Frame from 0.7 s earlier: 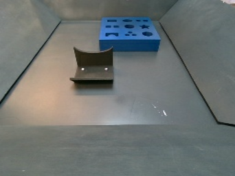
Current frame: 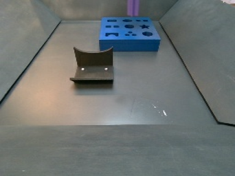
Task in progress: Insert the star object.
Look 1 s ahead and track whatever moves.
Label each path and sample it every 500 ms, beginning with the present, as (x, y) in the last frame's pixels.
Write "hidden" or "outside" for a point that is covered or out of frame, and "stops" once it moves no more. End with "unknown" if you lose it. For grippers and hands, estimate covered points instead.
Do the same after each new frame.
purple star peg: (133, 4) (144, 10) (146, 11)

